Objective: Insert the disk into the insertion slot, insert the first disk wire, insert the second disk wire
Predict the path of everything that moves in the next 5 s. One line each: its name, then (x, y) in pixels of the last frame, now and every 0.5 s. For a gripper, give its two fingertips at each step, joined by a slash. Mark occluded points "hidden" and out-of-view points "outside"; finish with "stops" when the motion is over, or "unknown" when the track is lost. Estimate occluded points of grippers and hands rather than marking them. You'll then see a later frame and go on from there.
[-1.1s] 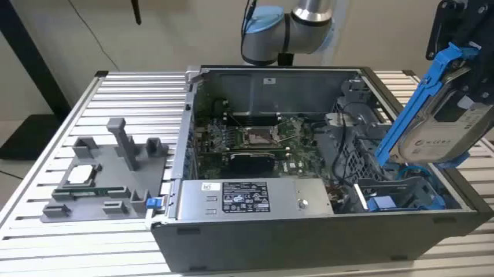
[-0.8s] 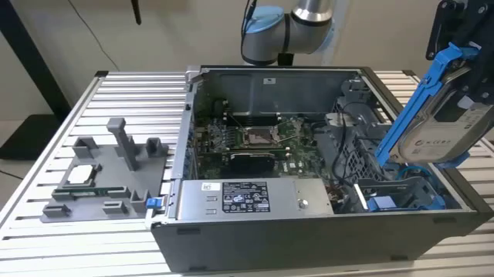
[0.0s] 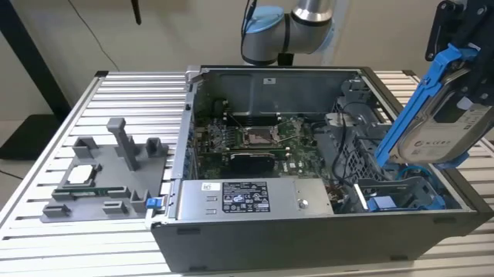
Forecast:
hard disk in blue caddy: (439, 113) (437, 116) (434, 119) (431, 122) (429, 124) (426, 127) (423, 130) (421, 132) (420, 134) (419, 136) (418, 138)
gripper: (437, 112)/(437, 112) (435, 115)/(435, 115) (432, 119)/(432, 119) (430, 122)/(430, 122) (428, 125)/(428, 125) (426, 128)/(426, 128) (424, 129)/(424, 129) (422, 131)/(422, 131) (420, 133)/(420, 133) stops

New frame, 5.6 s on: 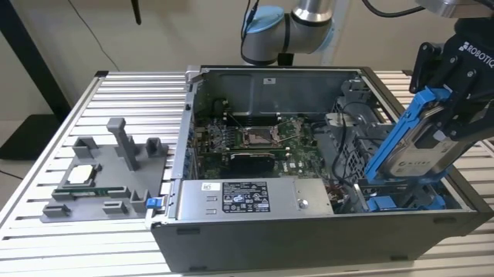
hard disk in blue caddy: (418, 140) (416, 143) (415, 145) (414, 148) (413, 150) (412, 152) (411, 154) (410, 156) (408, 158) (407, 160) (406, 163)
gripper: (418, 138)/(418, 138) (417, 141)/(417, 141) (415, 143)/(415, 143) (414, 145)/(414, 145) (413, 147)/(413, 147) (412, 149)/(412, 149) (411, 151)/(411, 151) (410, 153)/(410, 153) (409, 155)/(409, 155) (407, 157)/(407, 157) (406, 159)/(406, 159)

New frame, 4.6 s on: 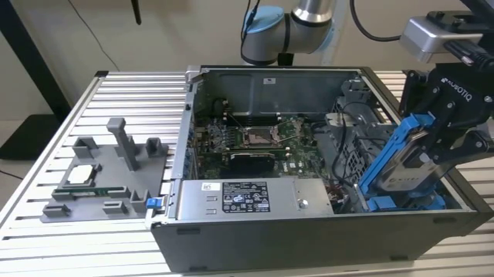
hard disk in blue caddy: (407, 161) (405, 163) (404, 166) (403, 168) (401, 170) (400, 172) (400, 173) (400, 173) (392, 187) (379, 211) (379, 211)
gripper: (407, 157)/(407, 157) (406, 159)/(406, 159) (403, 162)/(403, 162) (402, 165)/(402, 165) (400, 167)/(400, 167) (398, 169)/(398, 169) (398, 170)/(398, 170) (397, 170)/(397, 170) (388, 142)/(420, 191) (388, 141)/(420, 190) (390, 138)/(423, 187)

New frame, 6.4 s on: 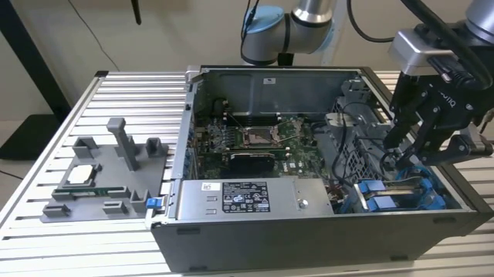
gripper: (388, 126)/(418, 175) (387, 120)/(414, 169) (389, 118)/(416, 166) (385, 114)/(411, 160) (385, 113)/(412, 158) (384, 114)/(412, 158) (383, 116)/(413, 160) (382, 116)/(411, 160) (392, 142)/(392, 142) stops

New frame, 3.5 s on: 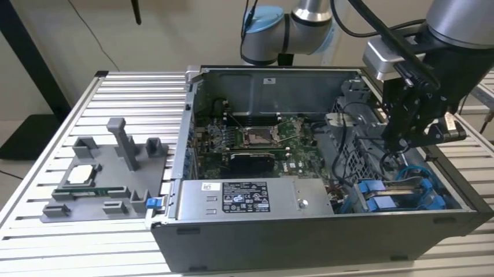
gripper: (382, 116)/(411, 160) (392, 142)/(392, 142) (392, 142)/(392, 142) (392, 142)/(392, 142) (392, 142)/(392, 142) (393, 142)/(393, 142) (395, 145)/(395, 145) (397, 146)/(397, 146) (399, 147)/(399, 147) stops

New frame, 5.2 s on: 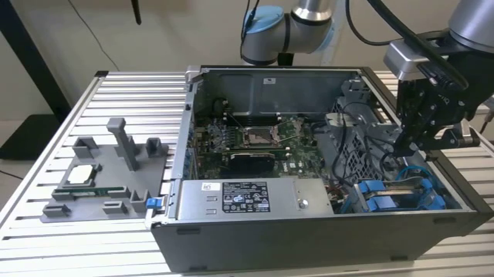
gripper: (403, 150)/(403, 150) (403, 150)/(403, 150) (403, 150)/(403, 150) (404, 151)/(404, 151) (403, 153)/(403, 153) (403, 155)/(403, 155) (404, 157)/(404, 157) (406, 158)/(406, 158) stops

